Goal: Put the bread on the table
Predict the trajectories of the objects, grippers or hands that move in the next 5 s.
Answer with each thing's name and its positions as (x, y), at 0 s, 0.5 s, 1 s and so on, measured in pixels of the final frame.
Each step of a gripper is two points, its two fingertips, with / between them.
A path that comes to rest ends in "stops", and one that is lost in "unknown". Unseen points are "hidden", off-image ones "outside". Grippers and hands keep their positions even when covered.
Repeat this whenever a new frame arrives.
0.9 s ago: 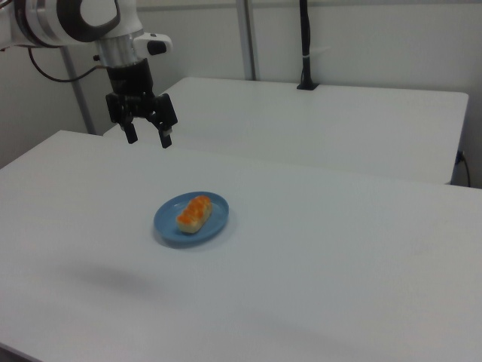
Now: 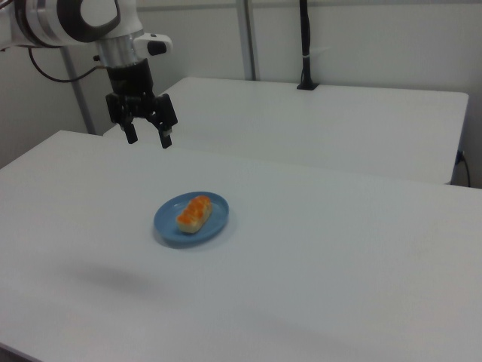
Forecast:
orange-topped bread loaf: (195, 214) (195, 214) (195, 214) (194, 214) (193, 215) (195, 215) (220, 221) (246, 226) (268, 230) stops
gripper: (168, 146)/(137, 142) (178, 151)/(148, 148) (200, 184)/(171, 180) (206, 205)/(179, 201) (206, 214)/(180, 208) (202, 219)/(187, 216) (204, 211)/(193, 209) (248, 207)/(235, 205) (278, 233)/(264, 231) (286, 232)/(257, 228) (241, 174)/(211, 171)

